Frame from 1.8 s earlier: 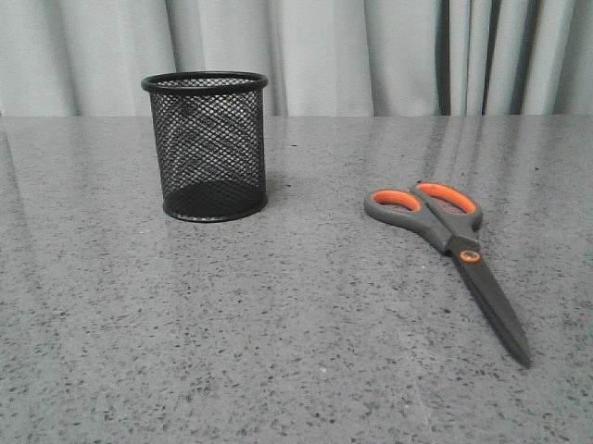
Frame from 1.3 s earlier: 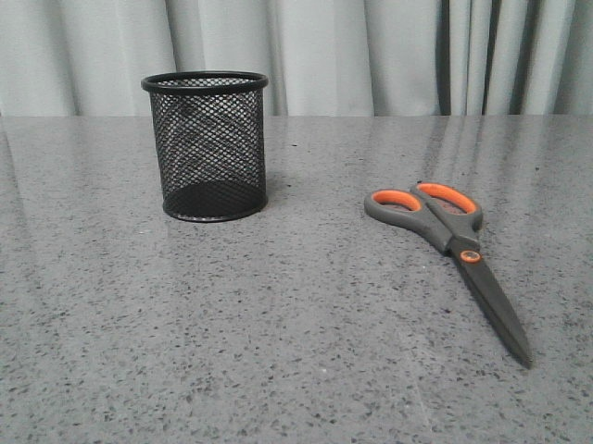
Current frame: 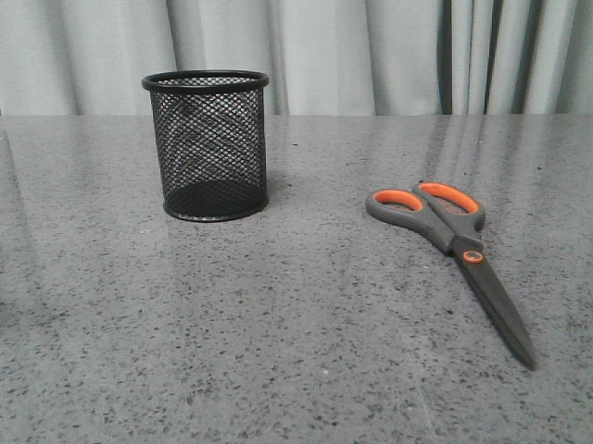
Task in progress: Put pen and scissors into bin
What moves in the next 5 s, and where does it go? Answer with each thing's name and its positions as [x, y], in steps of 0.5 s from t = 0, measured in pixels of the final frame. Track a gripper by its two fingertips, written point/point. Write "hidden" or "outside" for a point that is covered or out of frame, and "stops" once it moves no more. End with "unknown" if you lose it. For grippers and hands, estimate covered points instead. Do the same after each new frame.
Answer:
pink pen: hidden hidden hidden hidden [168, 29] [228, 57] [219, 83] [216, 114] [217, 124] stops
right gripper: outside outside outside outside outside outside outside outside outside [457, 228]/[522, 219] [435, 244]/[482, 239]

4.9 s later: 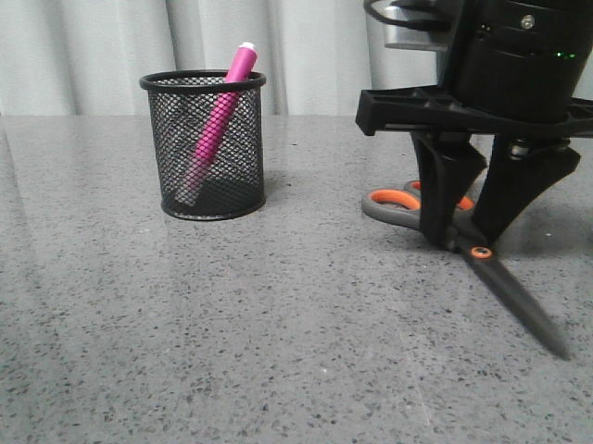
pink pen: [217, 124] [217, 124] [217, 124] [216, 124] [209, 123] [200, 118] [212, 118] stops
gray and orange scissors: [464, 243] [463, 240] [293, 7] [188, 50] [193, 81] [178, 82] stops
right gripper: [435, 244]/[484, 240] [435, 245]/[476, 238] outside outside [180, 71]/[196, 65] outside outside outside outside outside outside

